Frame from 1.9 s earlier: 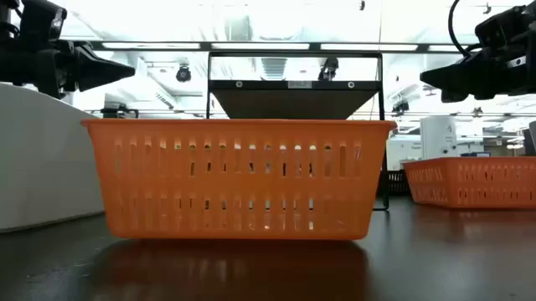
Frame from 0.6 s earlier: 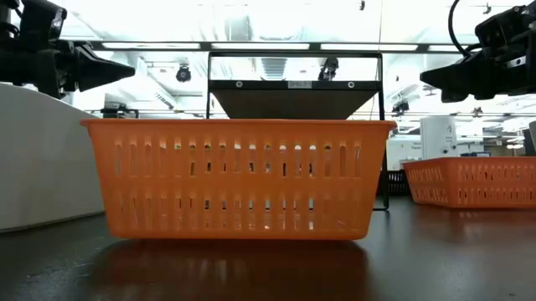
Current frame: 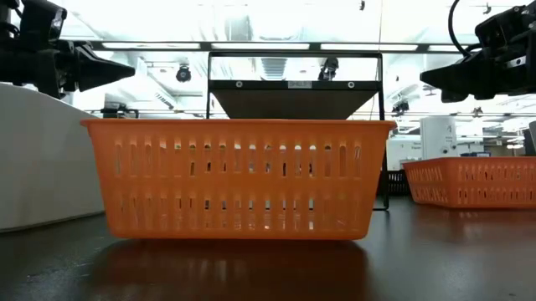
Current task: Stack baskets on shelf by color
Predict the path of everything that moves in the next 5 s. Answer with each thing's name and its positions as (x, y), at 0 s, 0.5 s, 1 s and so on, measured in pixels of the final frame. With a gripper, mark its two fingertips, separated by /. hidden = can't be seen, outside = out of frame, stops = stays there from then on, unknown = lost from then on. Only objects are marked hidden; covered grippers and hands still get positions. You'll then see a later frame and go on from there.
left gripper: (135, 72)/(134, 70) (135, 72)/(134, 70) (135, 72)/(134, 70) (135, 72)/(134, 70) (131, 45)/(130, 43) (100, 46)/(95, 43) (90, 22)/(85, 22) outside outside outside (160, 104)/(161, 101)
right gripper: (420, 78)/(421, 75) (420, 78)/(421, 75) (420, 78)/(421, 75) (416, 82)/(417, 79) (416, 65)/(417, 62) (427, 20)/(430, 14) (421, 31)/(424, 25) (425, 21)/(427, 16) (414, 13)/(417, 10) (404, 6)/(407, 5) (394, 2)/(397, 1)

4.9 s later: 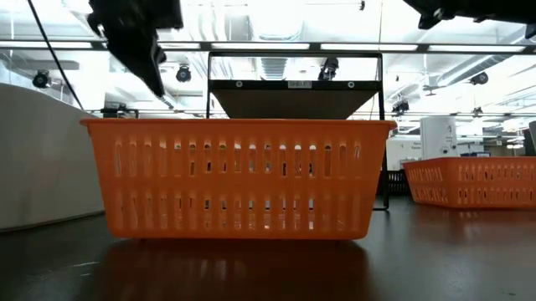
orange slotted basket: hidden hidden hidden hidden (120, 120) (165, 59) (228, 40) (258, 63) (272, 83) (275, 85) (277, 87)
left gripper: (162, 95)/(159, 92) (155, 138)/(170, 136) (154, 165)/(173, 165) (158, 164)/(165, 164) (120, 109)/(124, 108) (129, 24)/(133, 22) (181, 15)/(184, 13) (217, 48)/(221, 46) (238, 75)/(243, 72) (245, 65)/(250, 62) (252, 51)/(257, 46)
right gripper: (396, 0)/(399, 0) (387, 8)/(389, 5) (381, 13)/(383, 8) (381, 13)/(383, 8) (381, 16)/(383, 11) (381, 21)/(383, 16) stops

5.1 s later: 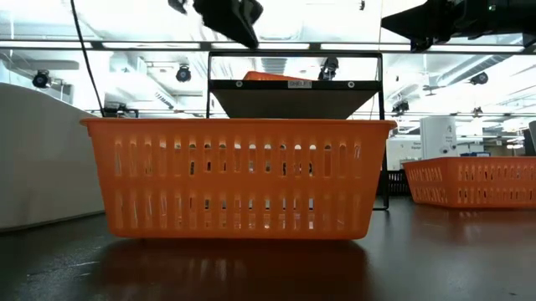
left gripper: (254, 48)/(258, 43) (250, 86)/(255, 84) (250, 85)/(253, 84) (247, 98)/(251, 97) (248, 107)/(253, 105) (251, 107)/(255, 105) (250, 109)/(254, 107) (249, 111)/(253, 108) (243, 114)/(247, 111) stops
right gripper: (381, 24)/(383, 19) (381, 24)/(383, 19) (367, 46)/(368, 42) (345, 74)/(344, 71) (329, 98)/(326, 96) (318, 109)/(315, 107) (314, 110)/(311, 108) (316, 106)/(313, 104) (322, 107)/(320, 105) (321, 109)/(318, 107) (317, 110)/(315, 107)

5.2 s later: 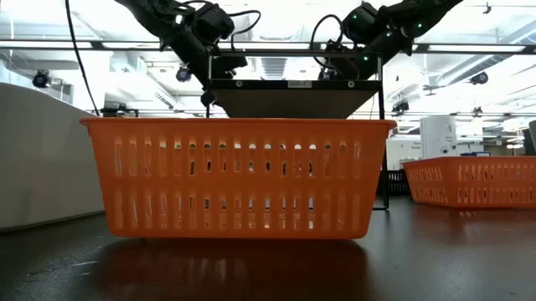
left gripper: (244, 115)/(248, 112) (251, 108)/(255, 106) (256, 102)/(260, 100) (257, 100)/(261, 98) (253, 93)/(257, 91) (238, 66)/(242, 63) (217, 34)/(220, 30) (205, 31)/(207, 26) (203, 39)/(206, 34) (200, 38)/(202, 33) (195, 23)/(197, 18)
right gripper: (317, 110)/(315, 107) (325, 108)/(322, 105) (323, 107)/(321, 105) (316, 100)/(313, 98) (322, 94)/(319, 91) (334, 70)/(332, 67) (345, 43)/(342, 40) outside (344, 2)/(341, 1) (341, 8)/(337, 6) outside

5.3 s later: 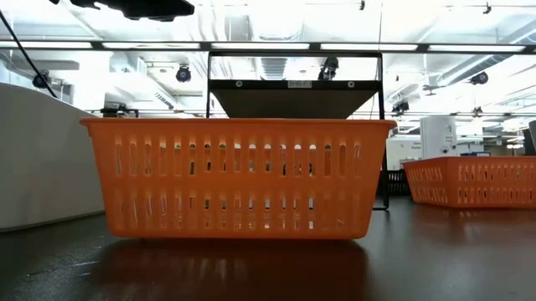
gray plastic bin: hidden hidden hidden hidden hidden (441, 52) (354, 64) (305, 69) (297, 79) stops
left gripper: (192, 13)/(194, 8) (192, 14)/(195, 9) (193, 12)/(196, 7) (194, 10)/(197, 5) outside outside (178, 1)/(180, 0) (179, 3)/(181, 0) (185, 11)/(188, 6) (209, 36)/(212, 31) (223, 69)/(226, 65)
right gripper: outside outside outside outside outside outside (341, 49)/(343, 45) (297, 55)/(298, 50) (292, 45)/(292, 40) (344, 28)/(342, 24) (363, 80)/(361, 76)

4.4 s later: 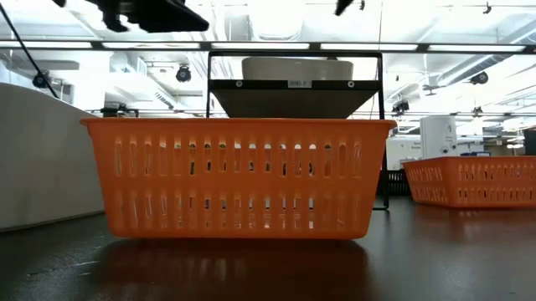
gray plastic bin: (297, 79) (297, 79) (285, 80) stops
left gripper: (206, 29)/(209, 24) (222, 64)/(224, 60) (227, 85)/(230, 82) (230, 88)/(234, 84) (229, 96)/(232, 93) (230, 103)/(234, 100) (233, 109)/(236, 106) (236, 115)/(239, 111) (229, 95)/(232, 92) (215, 59)/(219, 57) (183, 3)/(187, 0)
right gripper: (338, 15)/(336, 12) (368, 78)/(367, 74) (339, 89)/(338, 84) (342, 86)/(340, 83) (342, 93)/(341, 89) (343, 98)/(341, 94) (343, 102)/(341, 98) (343, 105)/(341, 102) (350, 97)/(348, 94) (362, 80)/(359, 77) (386, 50)/(383, 46)

